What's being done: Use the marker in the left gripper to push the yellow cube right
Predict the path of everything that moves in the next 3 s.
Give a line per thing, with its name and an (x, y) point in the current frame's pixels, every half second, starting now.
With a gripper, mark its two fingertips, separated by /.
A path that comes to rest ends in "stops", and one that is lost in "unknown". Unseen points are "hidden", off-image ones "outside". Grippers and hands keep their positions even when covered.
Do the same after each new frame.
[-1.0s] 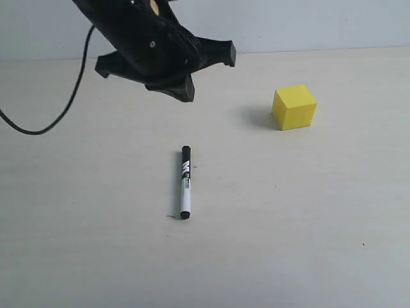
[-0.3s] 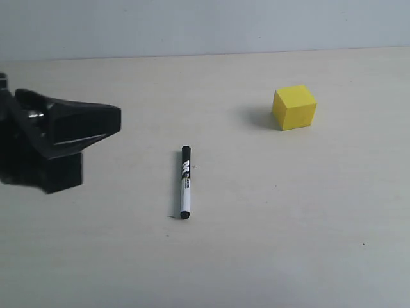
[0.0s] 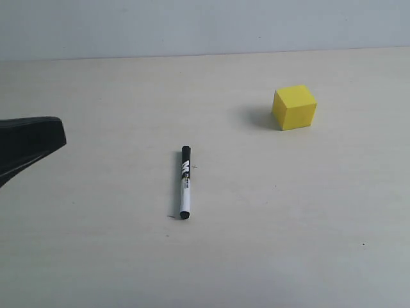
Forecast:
robot's left gripper: (59, 135)/(59, 135) (35, 159)/(36, 159) outside outside outside outside outside

